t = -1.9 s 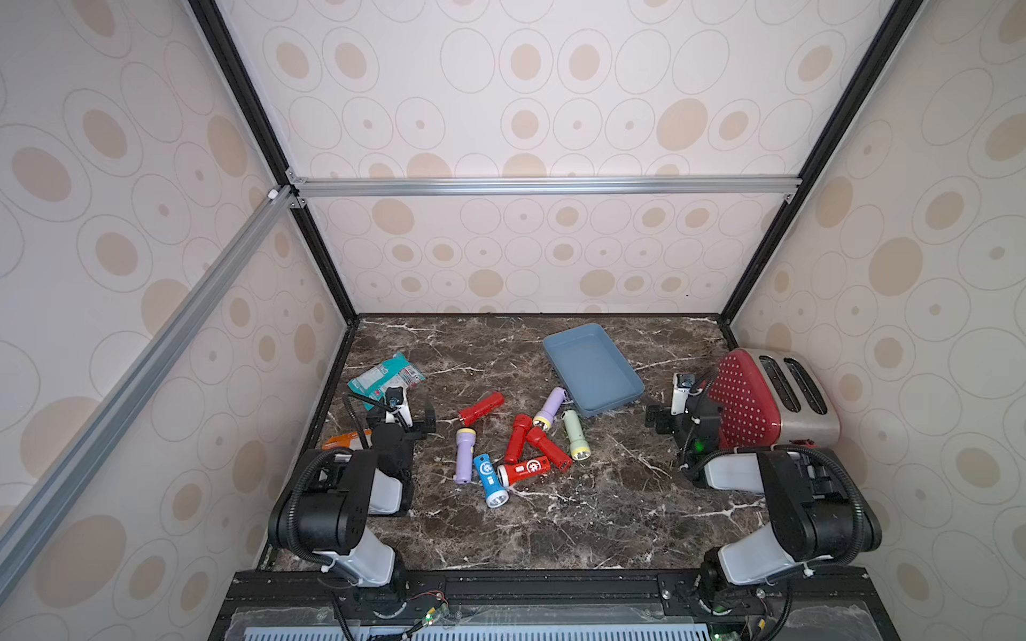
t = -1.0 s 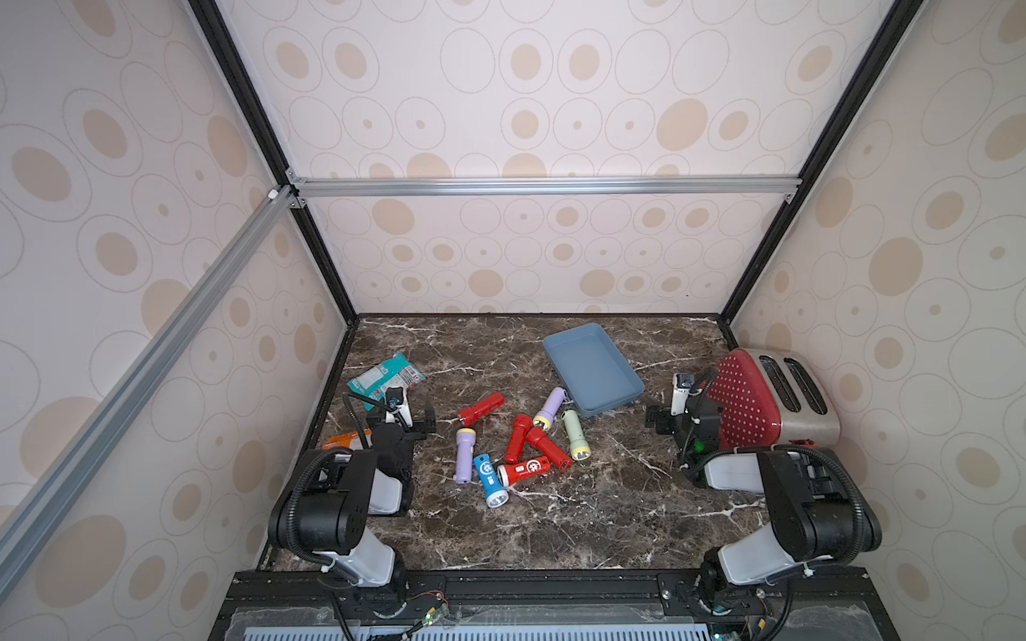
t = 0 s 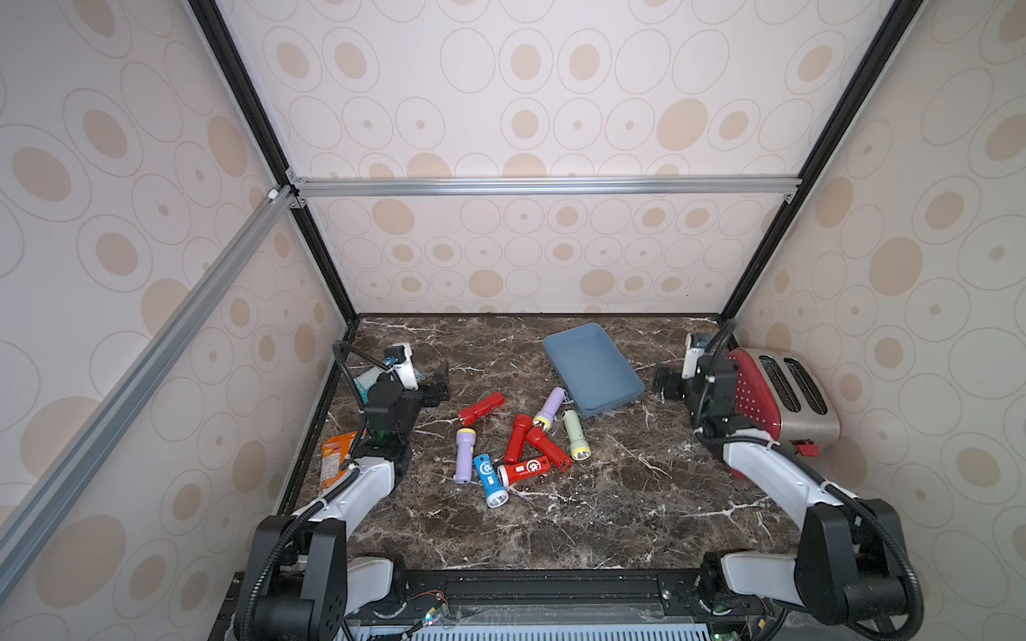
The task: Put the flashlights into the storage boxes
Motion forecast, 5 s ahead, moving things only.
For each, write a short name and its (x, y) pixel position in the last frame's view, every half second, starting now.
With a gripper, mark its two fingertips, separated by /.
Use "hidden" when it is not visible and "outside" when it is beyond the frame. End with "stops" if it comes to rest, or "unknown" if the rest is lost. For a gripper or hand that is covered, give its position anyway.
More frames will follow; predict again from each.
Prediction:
robot's left gripper: (411, 365)/(449, 362) (437, 417)/(470, 411) (407, 434)/(443, 420) (406, 436)/(442, 421) (403, 440)/(439, 424) (452, 410)/(485, 398) (487, 390)/(521, 387) (469, 394)/(505, 388) (448, 402)/(485, 390) (453, 408)/(490, 398) (454, 406)/(490, 397)
robot's right gripper: (657, 366)/(699, 368) (660, 388)/(700, 403) (642, 411)/(671, 427) (636, 396)/(662, 411) (633, 400)/(658, 413) (637, 414)/(665, 426) (621, 408)/(654, 412) (589, 441)/(608, 441) (578, 444)/(598, 443) (569, 446)/(590, 443) (566, 450)/(591, 446)

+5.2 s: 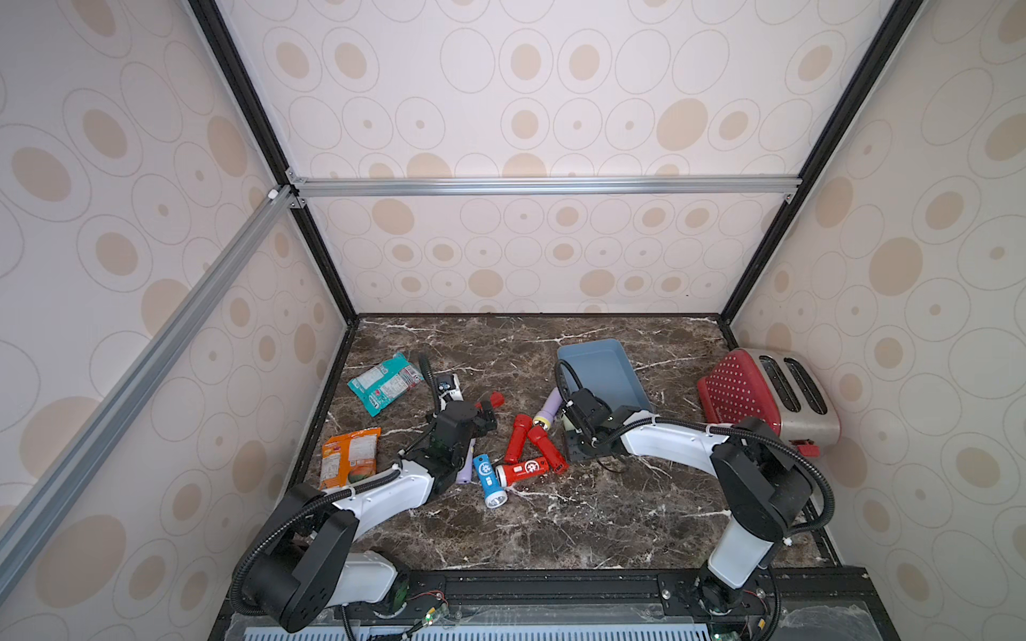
pale green flashlight: (572, 434) (572, 432) (575, 394) (580, 378) (566, 373) stops
red flashlight: (547, 449) (547, 449) (547, 449) (547, 449) (547, 449) (547, 449) (548, 446) (549, 444) (551, 440) (556, 431) (566, 415)
robot's left gripper: (453, 407)/(489, 397) (452, 407)/(488, 397) (451, 406)/(488, 396) (451, 406)/(488, 396) (452, 406)/(488, 396) (455, 408)/(491, 399) (474, 410)/(508, 405) stops
robot's right gripper: (566, 450)/(590, 446) (570, 450)/(588, 447) (575, 410)/(593, 407) (575, 390)/(591, 389) (562, 384)/(581, 382) (569, 389)/(591, 387) (559, 453)/(579, 447) (549, 459)/(567, 453) (547, 459)/(561, 454) (554, 448)/(568, 444) (566, 429)/(580, 425)

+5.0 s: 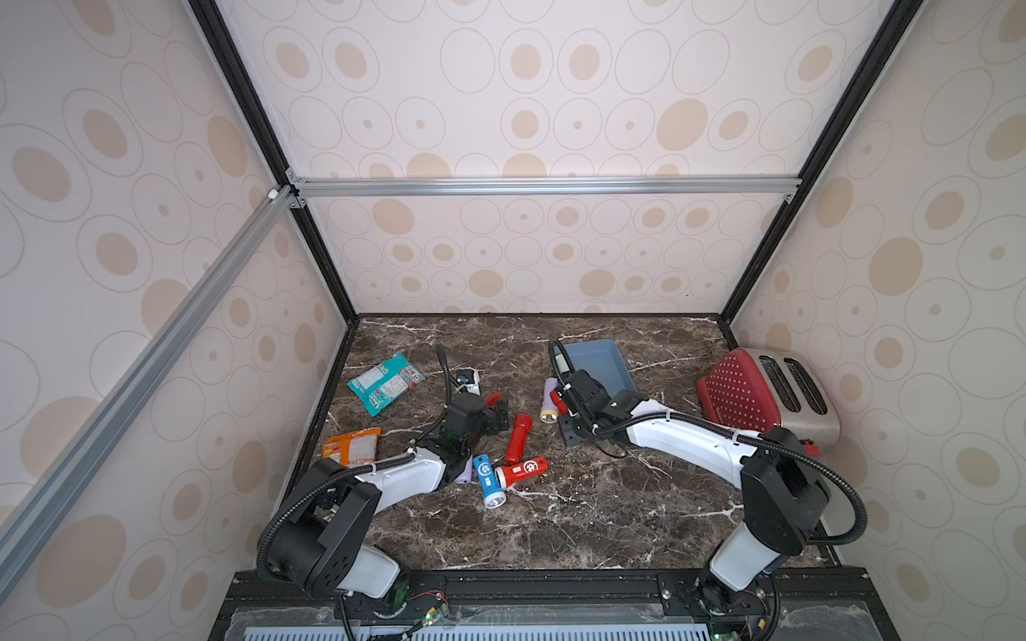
red flashlight: (566, 415) (595, 381) (587, 375) (583, 369) (582, 371) (581, 375) (583, 378) (581, 377) stops
robot's right gripper: (566, 429)/(580, 425) (591, 397)/(605, 396) (583, 387)/(596, 386) (580, 381)/(592, 379) (580, 381)/(592, 379) (577, 384)/(597, 381) (580, 385)/(600, 382) (587, 406)/(599, 406) (596, 404)/(601, 404) (590, 394)/(595, 394) (588, 398)/(593, 398)

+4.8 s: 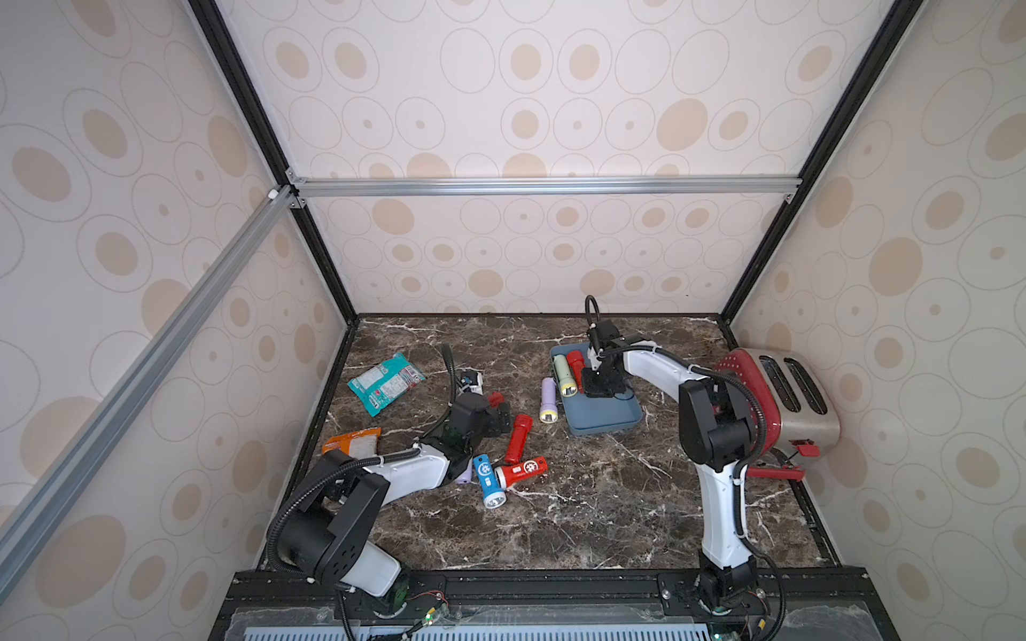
red flashlight: (519, 437) (519, 437) (519, 437) (519, 437) (519, 437) (519, 437) (519, 437) (519, 437) (519, 424) (542, 394) (583, 364)
robot's left gripper: (476, 408)/(510, 403) (476, 406)/(511, 402) (474, 403)/(509, 399) (475, 402)/(510, 397) (494, 420)/(522, 417) (506, 441)/(534, 439) (511, 444)/(534, 443) (517, 440)/(530, 440) (513, 434)/(527, 433) (540, 396)/(551, 391) (596, 368)/(605, 363)
robot's right gripper: (588, 396)/(593, 396) (587, 395)/(592, 395) (584, 396)/(591, 396) (608, 414)/(617, 414) (619, 424)/(632, 424) (623, 426)/(637, 427) (625, 422)/(640, 423) (623, 425)/(641, 427) (614, 425)/(631, 428) (626, 423)/(644, 427) (644, 426)/(664, 431)

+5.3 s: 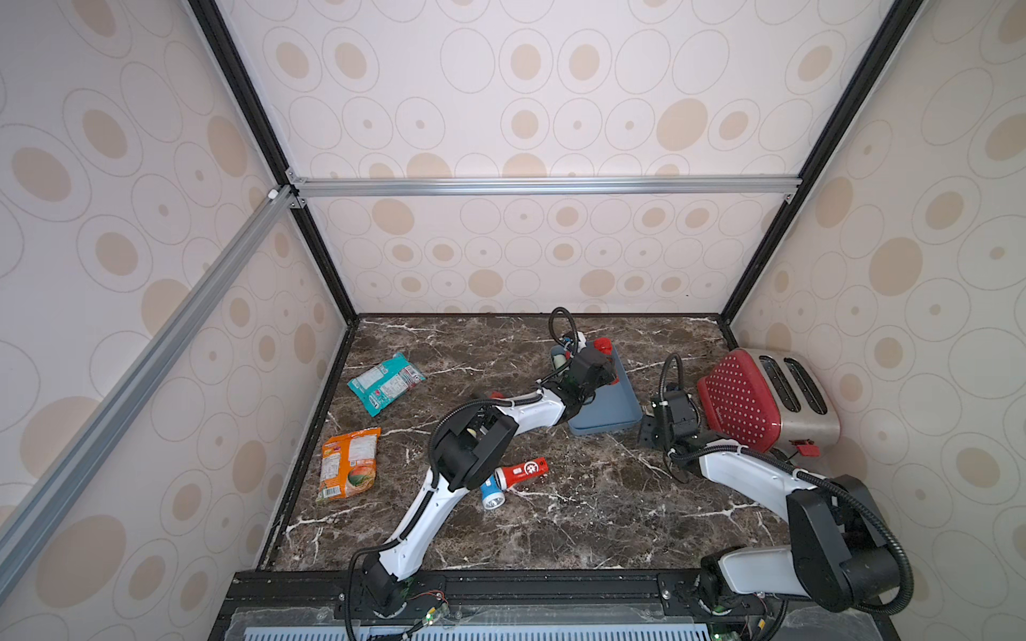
robot's left gripper: (604, 362)/(613, 356) (592, 368)/(603, 363) (590, 363)/(600, 358) (588, 361)/(604, 355) (582, 362)/(600, 355) (509, 394)/(531, 391) (480, 417)/(502, 417) (476, 408)/(501, 408) stops
robot's right gripper: (644, 427)/(664, 432) (644, 426)/(664, 431) (643, 426)/(663, 431) (642, 427)/(663, 432) (642, 423)/(662, 428) (640, 425)/(659, 429) (610, 449)/(631, 451) (571, 428)/(592, 429) (537, 413)/(557, 412) stops

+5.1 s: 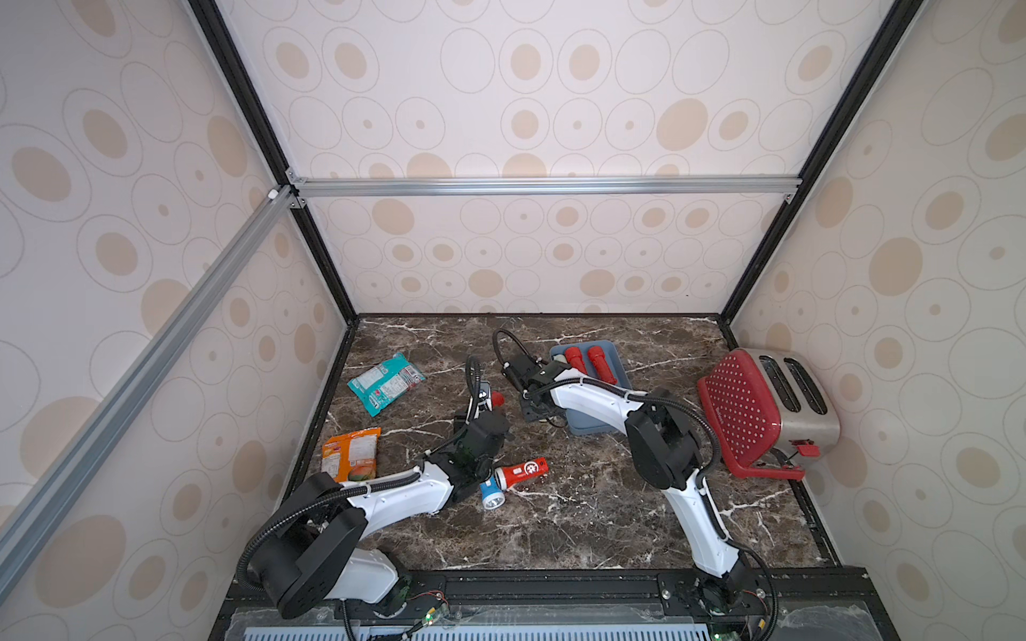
lavender flashlight: hidden hidden (569, 379) (594, 369) stops
robot's left gripper: (470, 407)/(496, 407) (470, 407)/(495, 406) (470, 406)/(495, 406) (470, 407)/(495, 406) (470, 408)/(495, 408) (470, 409)/(495, 409) (471, 409)/(496, 409) (471, 409)/(496, 409) (471, 408)/(496, 407) (465, 411)/(492, 410) (493, 437)/(518, 439)
robot's right gripper: (534, 412)/(551, 408) (541, 415)/(558, 411) (569, 380)/(586, 378) (587, 382)/(603, 381) (586, 376)/(602, 374) (588, 380)/(609, 378) (595, 393)/(607, 393) (589, 389)/(602, 389) (588, 383)/(600, 382) (627, 422)/(643, 421) (641, 460)/(659, 461)

